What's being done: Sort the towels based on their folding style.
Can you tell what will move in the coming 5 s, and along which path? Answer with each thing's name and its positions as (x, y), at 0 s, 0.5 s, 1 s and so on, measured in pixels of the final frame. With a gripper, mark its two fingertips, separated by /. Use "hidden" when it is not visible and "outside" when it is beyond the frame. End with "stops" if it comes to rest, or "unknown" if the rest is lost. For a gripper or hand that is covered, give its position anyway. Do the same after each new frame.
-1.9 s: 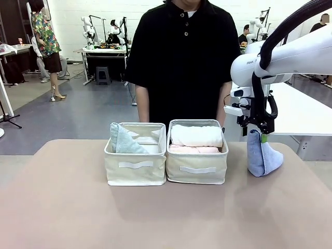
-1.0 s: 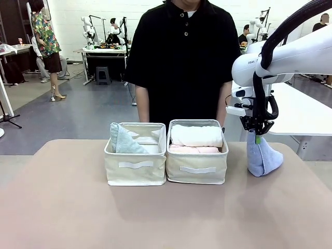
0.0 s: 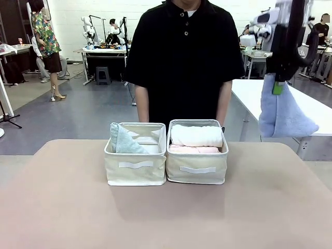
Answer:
blue folded towel: (282, 113) (274, 115) (231, 103) (191, 97) (160, 101) (153, 102) (151, 102) (140, 103) (133, 109) (135, 115) (137, 120)
robot's right gripper: (273, 93)/(275, 94) (265, 93)/(267, 94) (244, 88)/(245, 89) (177, 69)/(176, 70) (152, 79)/(150, 80) (149, 79)/(147, 80) (149, 79)/(148, 80) (136, 76)/(134, 77) (133, 85)/(131, 86) (134, 92)/(132, 93) (136, 96)/(134, 97)

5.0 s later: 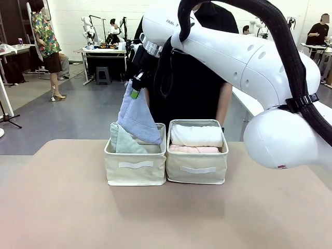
blue folded towel: (137, 120) (139, 128) (140, 135) (140, 138) (140, 139) (139, 139) (139, 138) (139, 139) stops
robot's right gripper: (136, 96)/(134, 97) (135, 108)/(133, 110) (134, 117)/(133, 118) (133, 125)/(131, 126) (131, 127)/(130, 128) (130, 124)/(129, 125) (130, 123)/(129, 125) (130, 129)/(129, 131) (131, 128)/(128, 133) (133, 124)/(128, 133) (134, 120)/(129, 130)

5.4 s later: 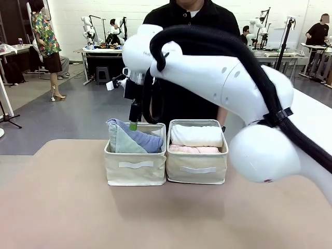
robot's right gripper: (137, 120)/(131, 129) (164, 117)/(154, 122) (164, 117)/(154, 122) (164, 117)/(154, 122) (178, 118)/(167, 122) (208, 123)/(197, 127) (250, 104)/(238, 108) (290, 116)/(292, 126) (289, 119)/(291, 130) (297, 108)/(309, 118) outside

